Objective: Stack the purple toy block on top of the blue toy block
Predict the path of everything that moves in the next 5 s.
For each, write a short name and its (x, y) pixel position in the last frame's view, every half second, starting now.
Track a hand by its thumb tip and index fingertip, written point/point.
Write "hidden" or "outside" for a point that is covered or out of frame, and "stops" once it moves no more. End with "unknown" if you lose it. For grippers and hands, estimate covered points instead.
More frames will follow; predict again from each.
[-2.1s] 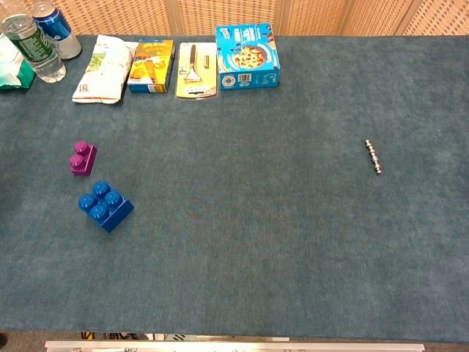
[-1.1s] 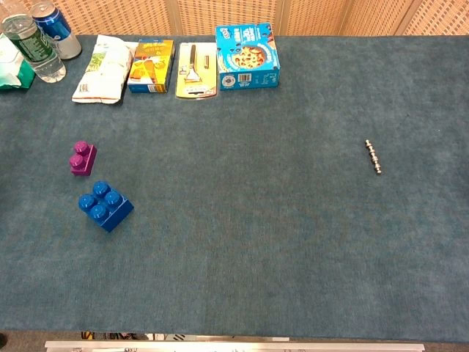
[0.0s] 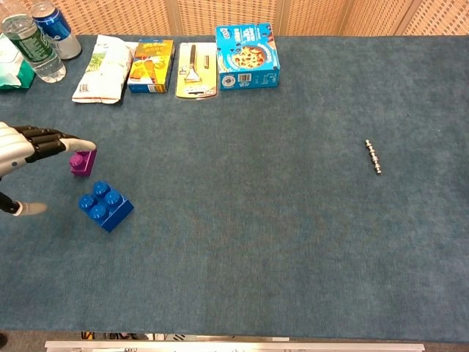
blue toy block: (106, 207) (106, 207) (106, 207) (104, 207) (105, 205) (127, 180) (150, 164) (155, 157) stops
white and black robot hand: (46, 208)/(95, 147) (65, 222)/(119, 171) (75, 226)/(124, 181) (83, 226)/(123, 189) (92, 220)/(122, 191) (116, 196)/(145, 168) (138, 179)/(166, 152) (136, 167)/(167, 139) (110, 157)/(145, 122) (85, 141)/(115, 121) (76, 137)/(103, 134)

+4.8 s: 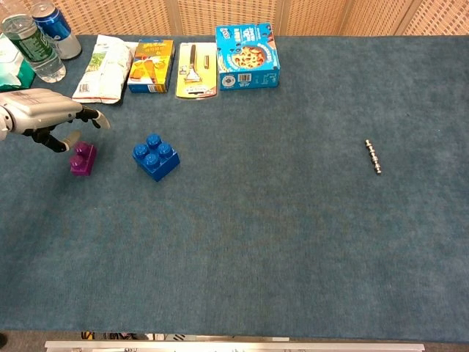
purple toy block: (83, 159) (81, 161) (71, 172) (64, 178) (64, 178) (61, 181) (56, 184) stops
white and black robot hand: (79, 133)/(108, 128) (69, 143)/(93, 143) (50, 152)/(74, 154) (44, 150)/(70, 152) (55, 154)/(81, 156) (41, 162)/(66, 165) (27, 167)/(53, 169) (31, 175)/(55, 164) (37, 186)/(58, 167) (41, 194)/(61, 168) (44, 197)/(62, 171)

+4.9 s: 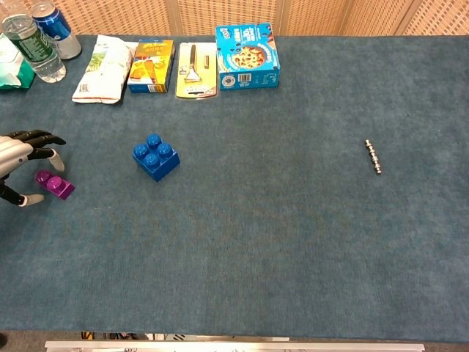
purple toy block: (55, 185) (55, 185) (54, 186) (55, 178) (74, 159) (108, 150) (131, 149) (142, 148) (143, 150) stops
white and black robot hand: (43, 197)/(62, 170) (48, 196)/(62, 174) (53, 196)/(60, 177) (55, 188)/(60, 170) (73, 169)/(81, 150) (104, 160)/(116, 143) (126, 159)/(138, 142) (138, 157)/(149, 141) (140, 159)/(150, 143) stops

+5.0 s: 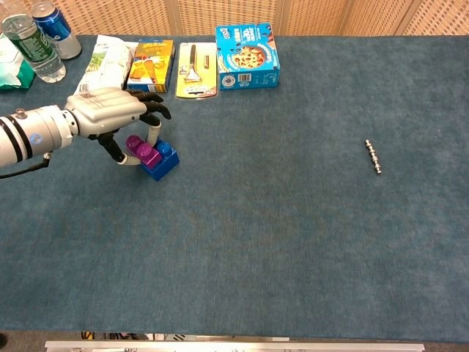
white and black robot hand: (140, 161)/(150, 145) (141, 163)/(159, 142) (131, 152)/(158, 124) (151, 155)/(172, 114) (172, 151)/(191, 109) (187, 150)/(206, 115) (189, 163)/(209, 126) (185, 167)/(204, 129) (182, 162)/(201, 124) (146, 140)/(157, 80) (80, 124)/(76, 44)

